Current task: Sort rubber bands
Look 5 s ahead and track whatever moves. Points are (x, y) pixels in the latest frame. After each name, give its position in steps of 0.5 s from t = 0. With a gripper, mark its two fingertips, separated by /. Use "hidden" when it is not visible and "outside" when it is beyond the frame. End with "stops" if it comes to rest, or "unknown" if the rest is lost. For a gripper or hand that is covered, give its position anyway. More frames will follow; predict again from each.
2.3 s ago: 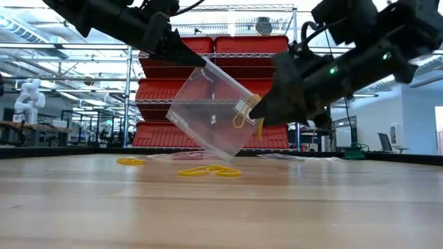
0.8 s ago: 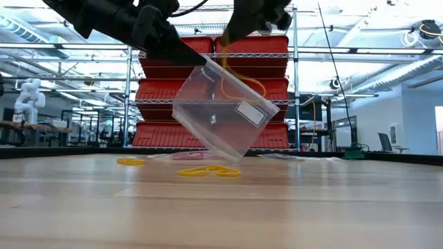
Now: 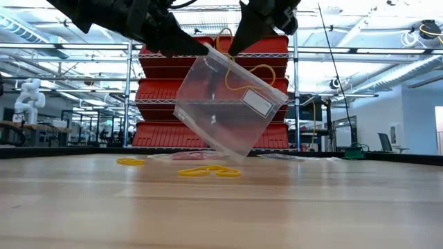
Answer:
clear zip bag with white label: (229, 104) (227, 103) (225, 101) (224, 97) (227, 94) (228, 95) (221, 101) (209, 94) (200, 90) (192, 94) (183, 97)
yellow rubber band: (242, 66) (242, 68) (243, 72) (240, 77) (241, 87) (242, 102) (235, 117) (224, 118) (216, 117) (207, 124) (193, 129)
yellow rubber band: (209, 171) (209, 171) (209, 171) (209, 171) (209, 171) (209, 171) (209, 171) (209, 171) (209, 171) (208, 171) (223, 169)
robot's left gripper: (207, 51)/(207, 51) (206, 52)/(206, 52) (207, 51)/(207, 51) (206, 44)/(206, 44) (206, 44)/(206, 44) (209, 33)/(209, 33) (205, 54)/(205, 54) (194, 53)/(194, 53) (181, 41)/(181, 41) (179, 48)/(179, 48) (172, 49)/(172, 49)
robot's right gripper: (231, 53)/(231, 53) (229, 43)/(229, 43) (228, 66)/(228, 66) (226, 75)/(229, 77) (222, 42)/(229, 51) (255, 40)/(258, 47) (308, 64)/(307, 64) (245, 94)/(245, 95) (213, 121)/(228, 133) (187, 176)/(219, 180) (218, 195)/(226, 194)

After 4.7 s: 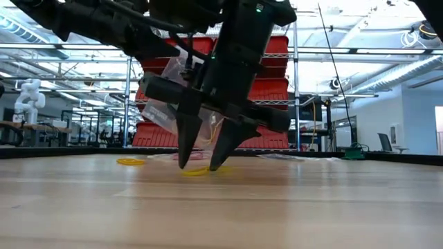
clear zip bag with white label: (188, 97) (181, 98) (179, 99) (180, 101) (180, 101) (180, 101) (180, 101) (181, 101) (183, 98) (182, 96) (182, 94)
yellow rubber band: (203, 129) (190, 129) (187, 130) (186, 131) (186, 131) (186, 131) (186, 131) (186, 130) (185, 129) (183, 128) (182, 127)
yellow rubber band: (207, 171) (232, 169) (251, 172) (257, 174) (252, 172) (249, 172) (251, 165) (248, 134) (219, 75) (195, 27) (194, 12)
robot's left gripper: (177, 52)/(177, 52) (169, 49)/(169, 49) (167, 48)/(167, 48) (167, 50)/(167, 50) (167, 50)/(167, 50) (166, 50)/(166, 50) (167, 50)/(167, 50) (167, 50)/(166, 50) (164, 45)/(164, 45) (161, 39)/(161, 38) (159, 36)/(159, 36)
robot's right gripper: (191, 191)/(220, 191) (232, 185)/(233, 185) (253, 177)/(257, 176) (245, 162)/(269, 159) (228, 177)/(263, 173) (233, 189)/(252, 187) (248, 190)/(248, 190) (237, 118)/(237, 118) (212, 33)/(212, 33) outside outside

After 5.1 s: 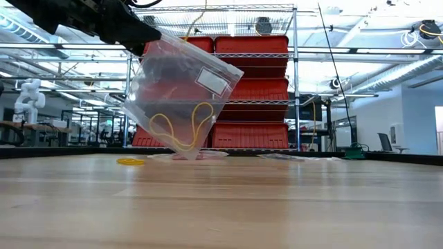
clear zip bag with white label: (182, 94) (180, 87) (178, 81) (178, 80) (179, 78) (173, 78) (168, 77) (162, 77) (162, 76) (169, 75) (176, 76)
yellow rubber band: (181, 127) (179, 121) (177, 115) (177, 114) (179, 111) (172, 112) (168, 114) (164, 115) (167, 114) (180, 111) (187, 112)
yellow rubber band: (195, 10) (190, 7) (186, 3) (190, 10) (198, 17) (198, 17) (193, 25) (186, 35) (180, 46) (174, 72) (172, 97)
robot's left gripper: (159, 36)/(159, 36) (153, 23)/(153, 23) (152, 20)/(152, 20) (151, 19)/(151, 19) (151, 17)/(151, 17) (149, 14)/(149, 14) (150, 16)/(150, 16) (149, 15)/(149, 15) (149, 13)/(149, 13) (151, 15)/(151, 15) (152, 17)/(152, 16)
robot's right gripper: outside outside outside outside (191, 11)/(191, 11) (188, 22)/(188, 22) (179, 6)/(179, 6) (174, 45)/(174, 45) (165, 39)/(169, 43) (163, 19)/(178, 35) (169, 11)/(182, 27)

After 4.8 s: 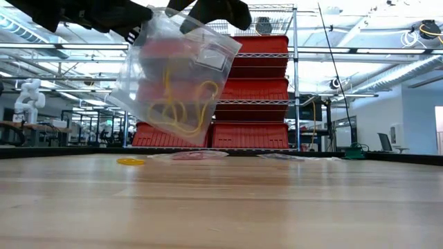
clear zip bag with white label: (176, 75) (177, 78) (178, 80) (182, 81) (188, 81) (184, 82) (169, 69) (161, 63) (159, 64) (159, 65) (163, 72)
yellow rubber band: (188, 111) (186, 114) (184, 116) (191, 112) (201, 105) (196, 104) (178, 91) (169, 85) (167, 86) (167, 87) (172, 98)
yellow rubber band: (170, 97) (174, 97) (178, 97) (182, 99) (186, 101) (183, 104) (167, 92) (158, 86) (157, 87) (157, 89) (160, 101)
yellow rubber band: (130, 161) (130, 161) (130, 161) (130, 161) (130, 161) (130, 161) (130, 161) (130, 161) (133, 160) (136, 145) (170, 35)
robot's left gripper: (151, 15)/(151, 15) (154, 19)/(154, 19) (155, 20)/(155, 20) (164, 33)/(164, 33) (167, 25)/(167, 25) (162, 35)/(162, 34) (141, 30)/(141, 30) (132, 24)/(132, 24) (132, 24)/(132, 24) (132, 26)/(132, 26) (137, 33)/(137, 33)
robot's right gripper: (168, 16)/(181, 31) outside/(192, 16) outside/(211, 2) outside (198, 29)/(198, 29) (157, 50)/(157, 50) (93, 126)/(113, 131) (116, 152)/(141, 155) (134, 179)/(142, 179) (137, 160)/(137, 160) outside

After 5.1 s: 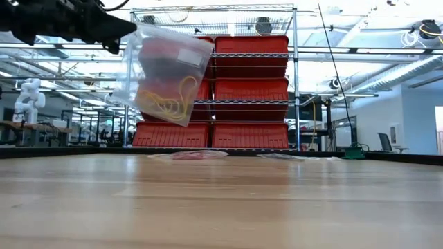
clear zip bag with white label: (163, 73) (160, 55) (171, 71) (170, 66) (170, 67) (164, 66) (155, 66) (159, 68) (167, 70) (174, 71) (173, 70)
yellow rubber band: (173, 101) (169, 82) (179, 100) (182, 99) (180, 98) (169, 95) (155, 98) (159, 102) (171, 103) (180, 104) (179, 101)
yellow rubber band: (161, 104) (156, 88) (167, 104) (170, 100) (167, 100) (157, 99) (147, 101) (152, 104) (161, 105) (167, 106) (167, 105)
yellow rubber band: (179, 10) (176, 4) (173, 15) (176, 30) (179, 26) (173, 21) (164, 21) (164, 23) (170, 24) (173, 24) (164, 18)
robot's left gripper: (136, 30)/(136, 30) (131, 11)/(131, 11) (142, 25)/(142, 25) (141, 17)/(141, 17) stops
robot's right gripper: outside outside outside (166, 23)/(166, 23) (171, 9)/(171, 9) (173, 15)/(173, 15) (166, 15)/(166, 15) (155, 12)/(155, 12) outside (167, 16)/(167, 16) outside

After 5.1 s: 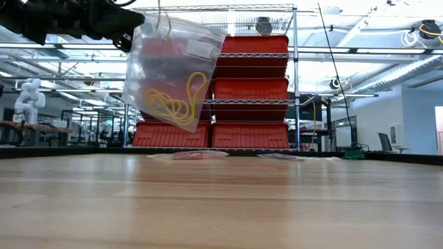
clear zip bag with white label: (173, 70) (173, 70) (169, 72) (165, 73) (169, 70) (172, 89) (178, 103) (166, 125) (154, 147) (141, 167) (141, 167)
yellow rubber band: (179, 101) (179, 100) (174, 104) (169, 106) (176, 100) (178, 119) (185, 137) (173, 146) (161, 156) (173, 161) (173, 161)
yellow rubber band: (167, 105) (166, 104) (161, 106) (157, 108) (164, 103) (164, 121) (171, 138) (160, 147) (150, 156) (163, 161) (163, 161)
yellow rubber band: (163, 17) (173, 28) (165, 52) (155, 79) (171, 93) (170, 115) (177, 133) (166, 144) (156, 156) (169, 161) (169, 161)
robot's left gripper: (143, 20)/(143, 20) (143, 19)/(143, 19) (143, 19)/(143, 19) (143, 19)/(143, 19) (143, 21)/(143, 21) (150, 35)/(150, 35) (153, 52)/(153, 52) (135, 88)/(135, 88) (124, 126)/(115, 122) (149, 106)/(136, 96) (132, 115)/(121, 108)
robot's right gripper: outside (181, 1)/(181, 1) (174, 12)/(174, 12) (164, 36)/(166, 37) (165, 13)/(176, 24) (194, 8)/(194, 8) (234, 59)/(234, 59) (211, 79)/(211, 79) (208, 75)/(208, 75) (200, 88)/(200, 88) (181, 114)/(191, 127)

